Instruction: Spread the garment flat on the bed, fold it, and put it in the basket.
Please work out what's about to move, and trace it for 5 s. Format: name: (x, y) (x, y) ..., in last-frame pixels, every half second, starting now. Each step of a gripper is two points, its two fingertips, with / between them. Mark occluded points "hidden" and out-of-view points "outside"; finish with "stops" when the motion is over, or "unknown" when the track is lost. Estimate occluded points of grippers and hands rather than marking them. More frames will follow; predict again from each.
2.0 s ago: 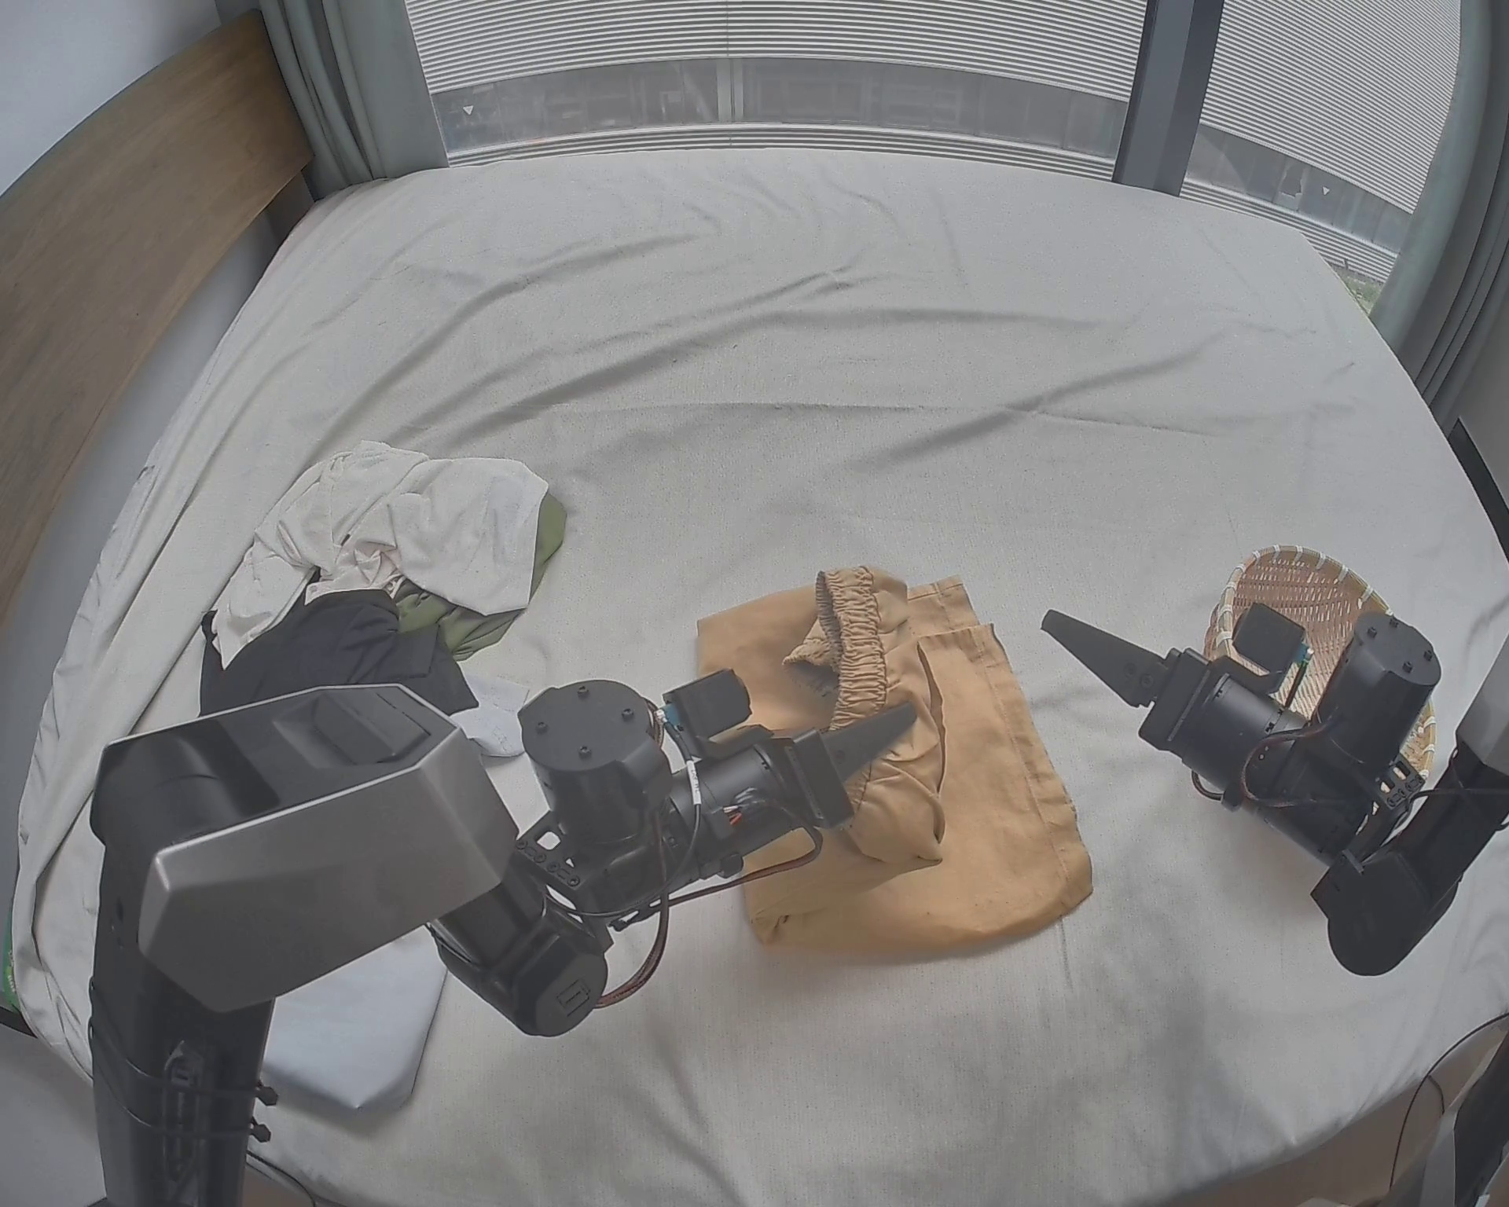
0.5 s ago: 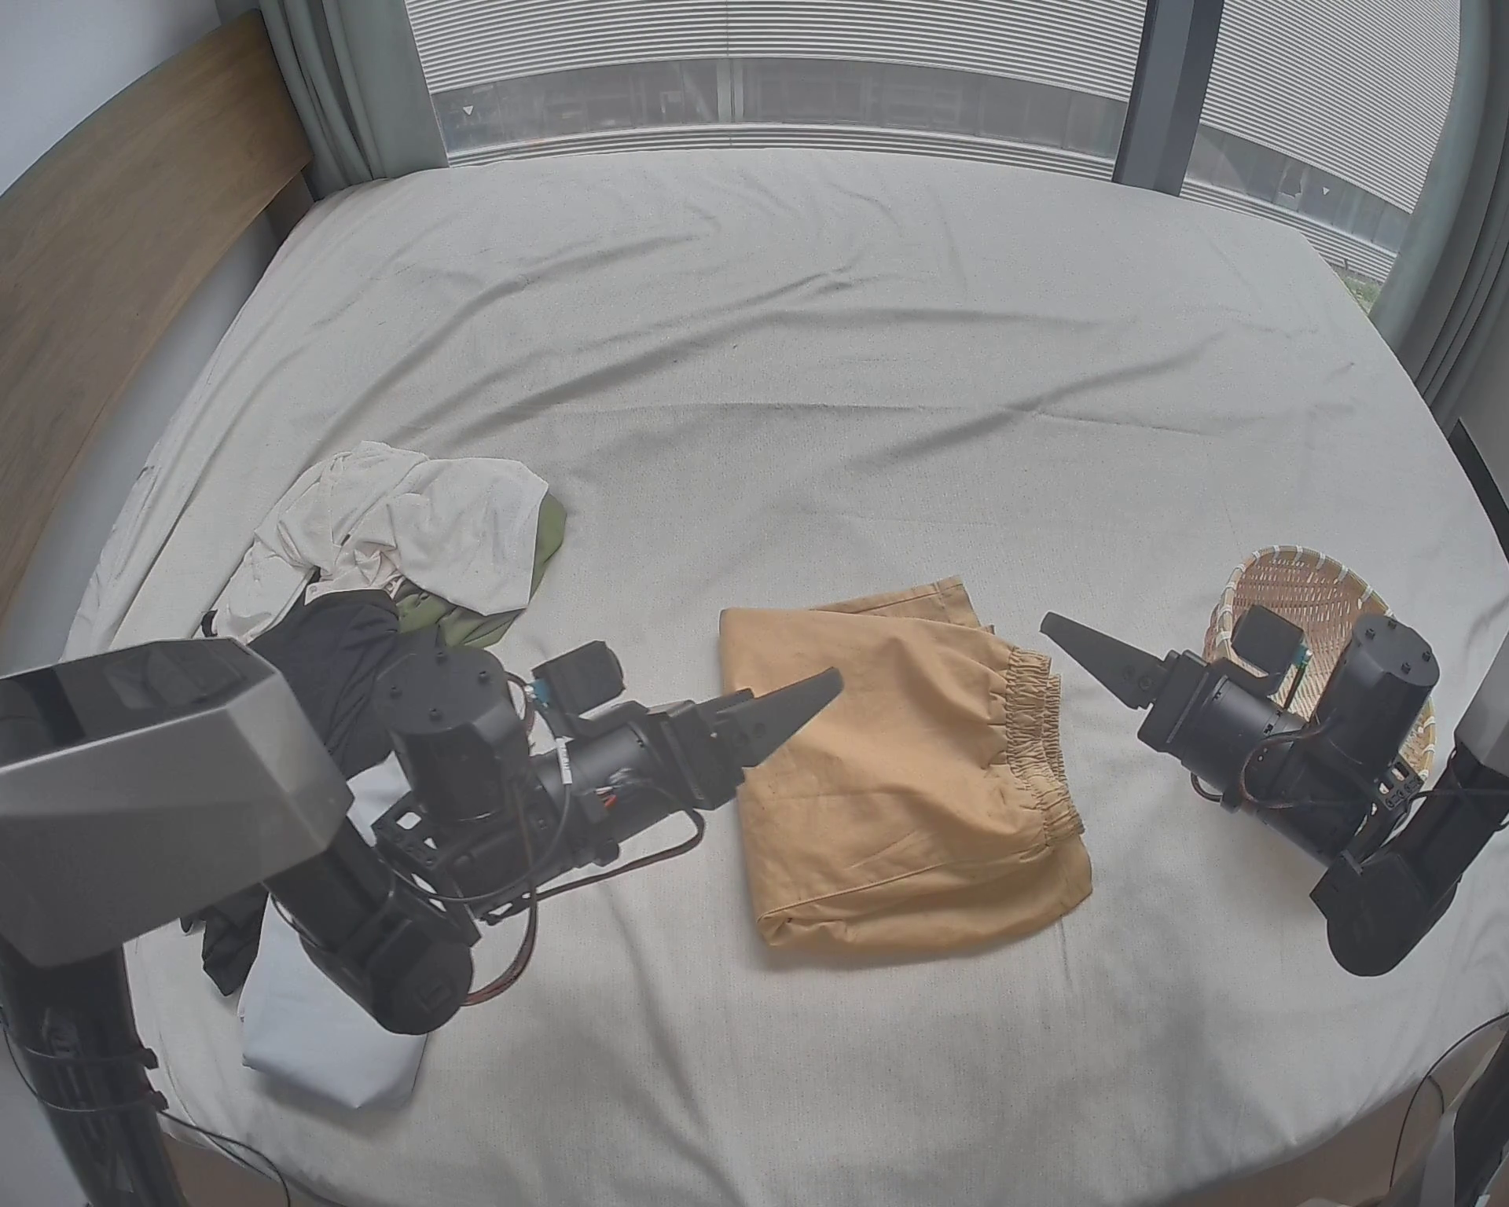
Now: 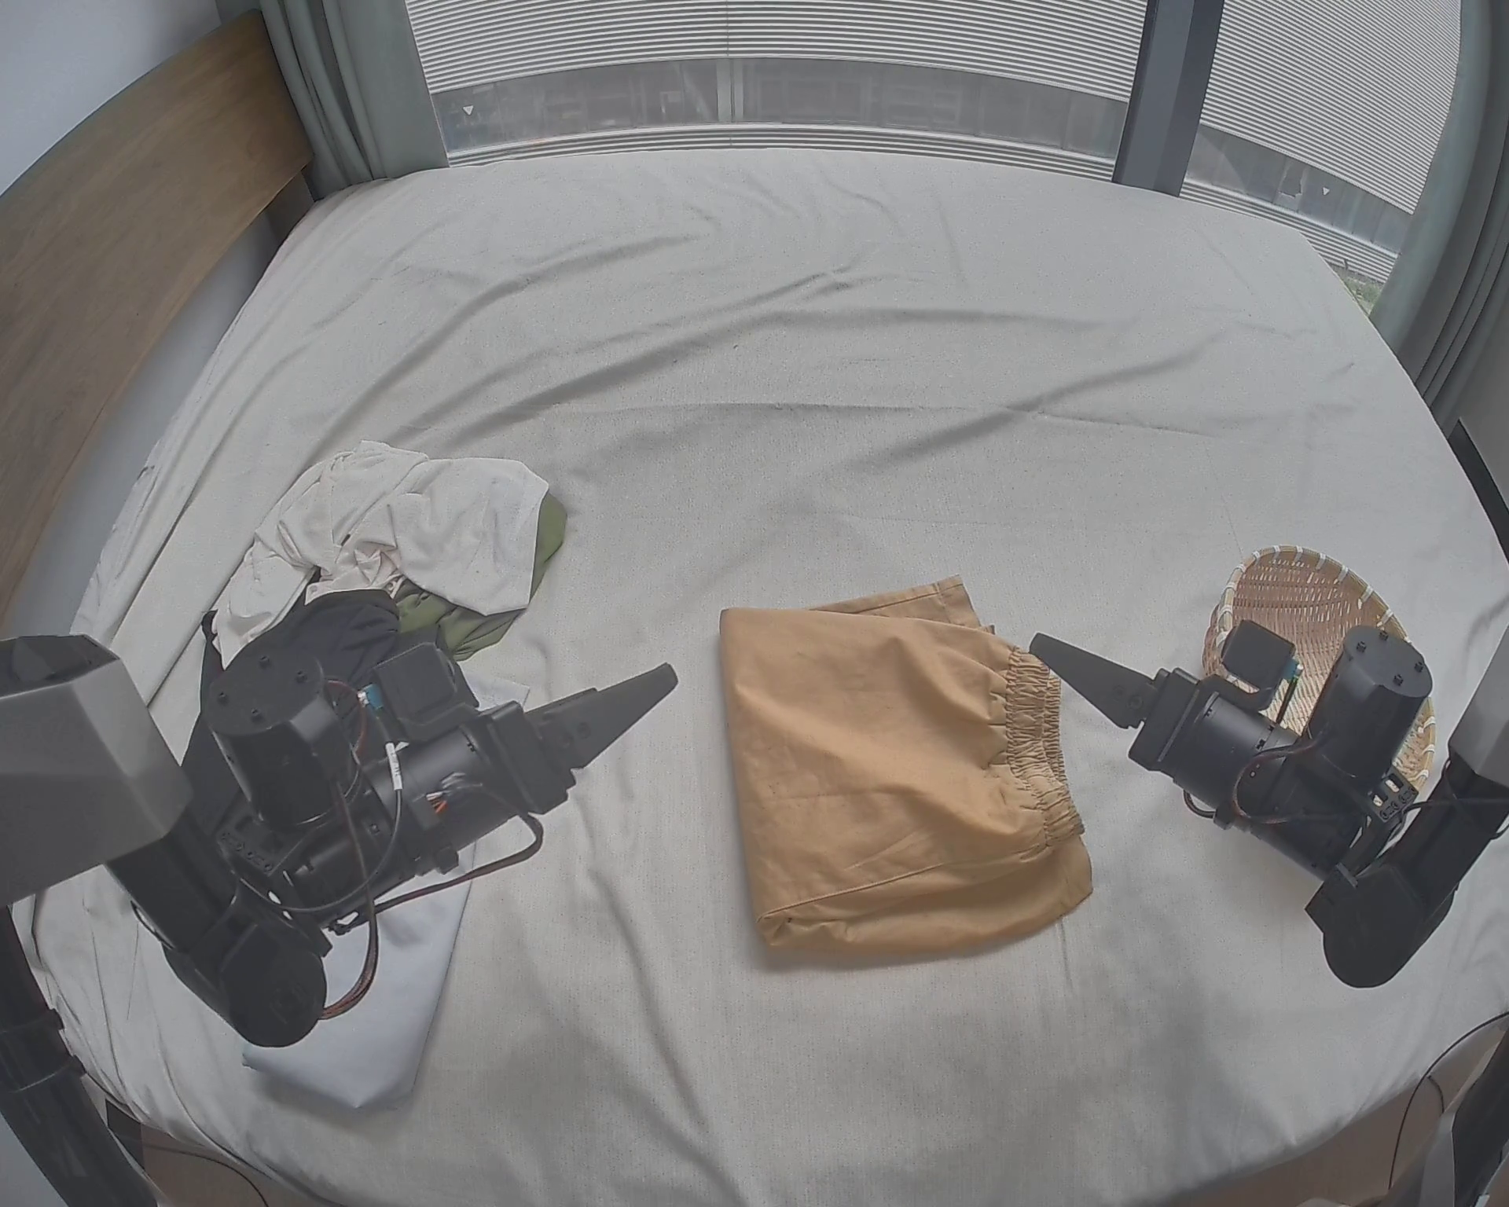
tan shorts: (901, 776) (901, 776) (901, 776) (901, 776) (901, 776) (899, 776) (893, 764) (907, 733) (931, 704) (962, 666) (1036, 606)
robot's left gripper: (588, 699)/(659, 684) (504, 779)/(579, 791) (497, 816)/(576, 841) (501, 828)/(580, 853) (502, 826)/(581, 851) (503, 825)/(582, 851) (502, 819)/(582, 844) (503, 814)/(583, 840) stops
robot's right gripper: (1042, 638)/(1093, 661) (1046, 685)/(1099, 706) (1057, 703)/(1112, 725) (1055, 755)/(1114, 778) (1004, 835)/(1070, 846) (990, 831)/(1030, 836) (993, 808)/(1002, 808) (1006, 699)/(1014, 699) (1012, 652)/(1020, 650) (1048, 605)/(1055, 602) (1134, 539)/(1142, 537)

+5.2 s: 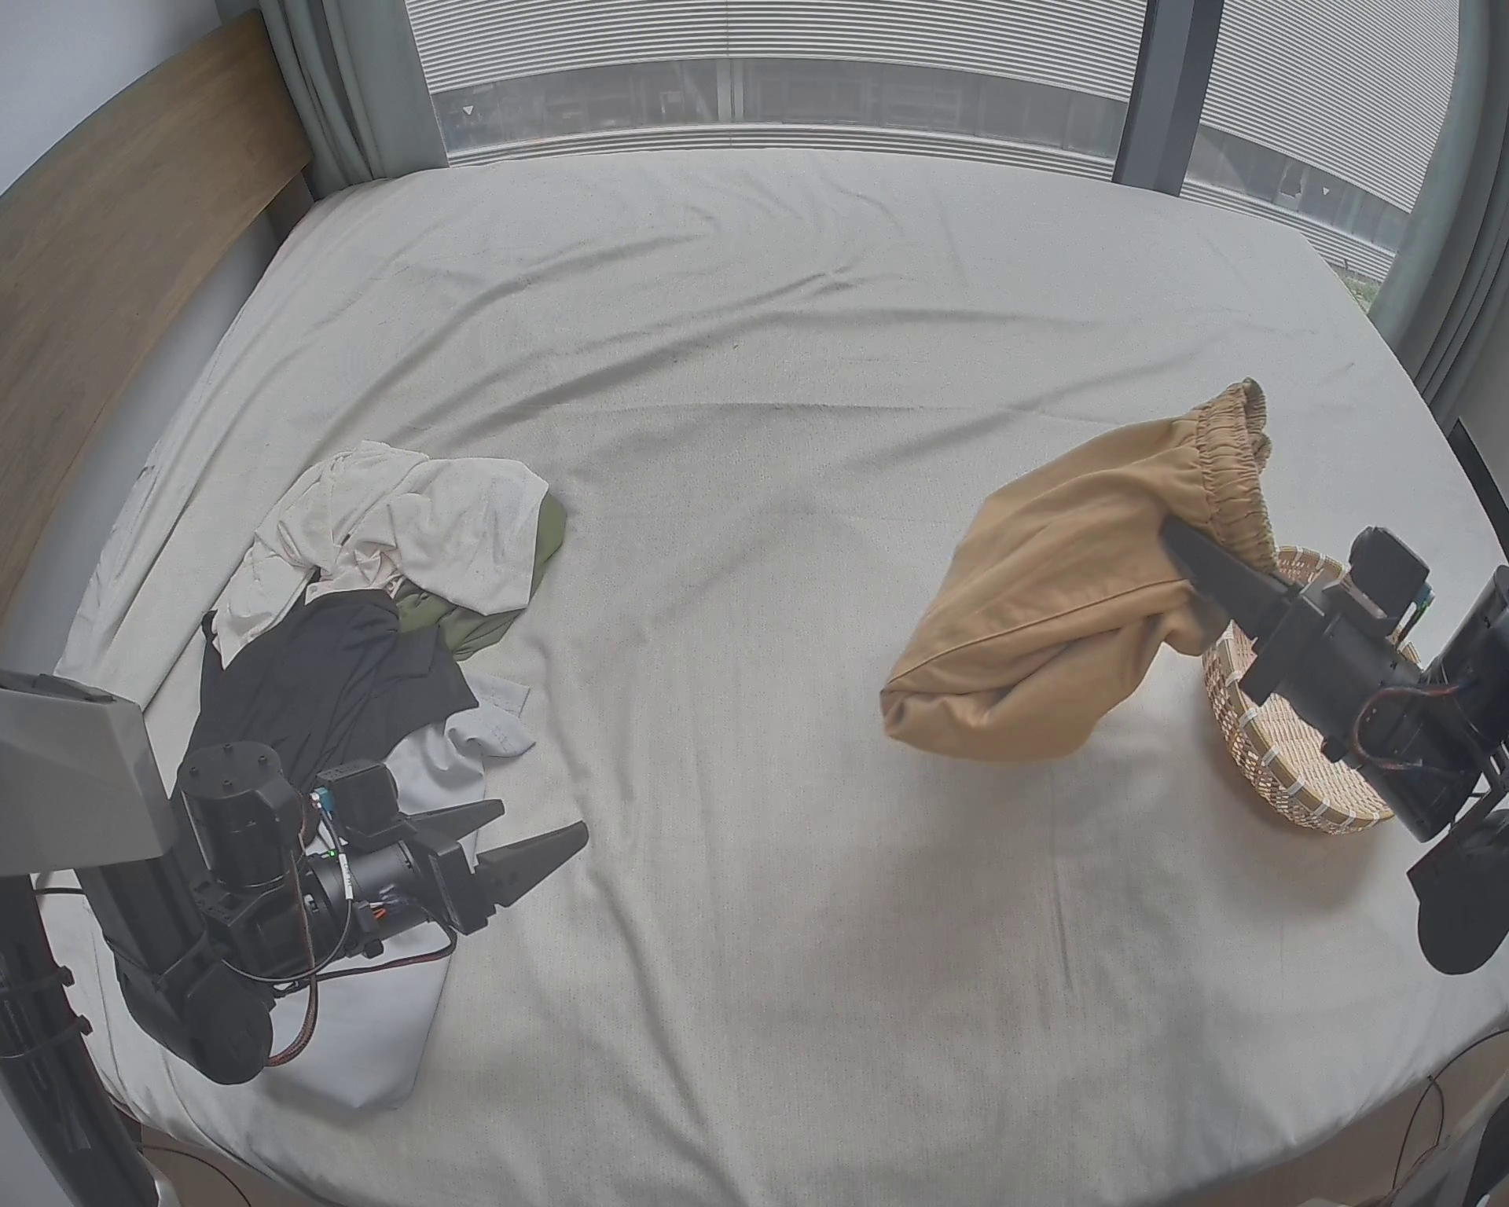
tan shorts: (1075, 580) (1196, 546) (1260, 546) (1286, 567) (1300, 589) (1297, 611) (1293, 632) stops
robot's left gripper: (501, 804)/(581, 831) (503, 806)/(583, 833) (505, 809)/(585, 835) (505, 810)/(585, 836) (506, 808)/(585, 835) (506, 805)/(585, 832) (488, 769)/(568, 799) (390, 751)/(461, 786) (306, 724)/(358, 749) (223, 842)/(249, 901) (168, 991)/(197, 1087)
robot's right gripper: (1188, 513)/(1196, 512) (1293, 485)/(1302, 485) (1360, 506)/(1369, 506) (1382, 544)/(1391, 544) (1358, 541)/(1425, 540) (1310, 548)/(1378, 535) (1180, 678)/(1249, 633) (1210, 765)/(1271, 704) (1278, 810)/(1327, 745) (1353, 911)/(1393, 822) (1388, 1044)/(1443, 945)

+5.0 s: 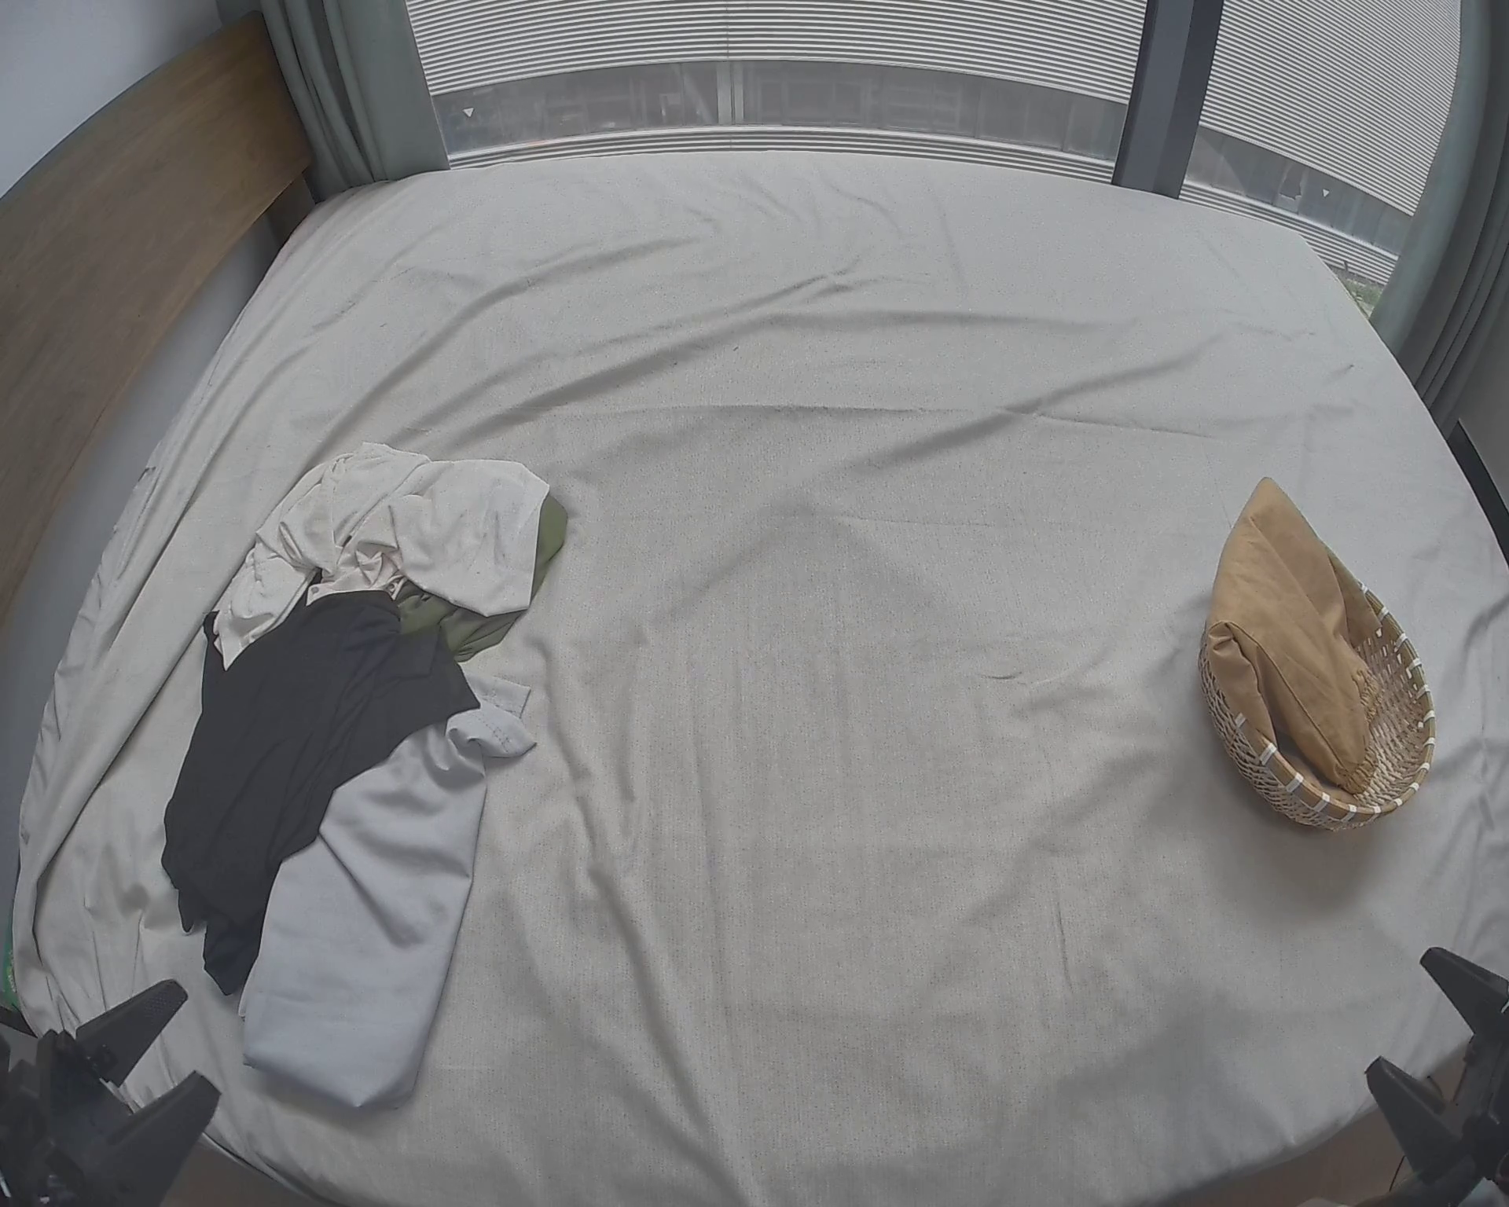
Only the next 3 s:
robot's left gripper: (168, 991)/(197, 1087) (101, 1008)/(185, 1070) (59, 1002)/(159, 1050) (67, 1009)/(171, 1068) stops
robot's right gripper: (1388, 1044)/(1443, 945) (1430, 994)/outside (1427, 1003)/(1504, 949) (1427, 1003)/(1507, 945) (1424, 1010)/(1504, 939) (1424, 1006)/(1502, 951) (1424, 1005)/(1502, 952)

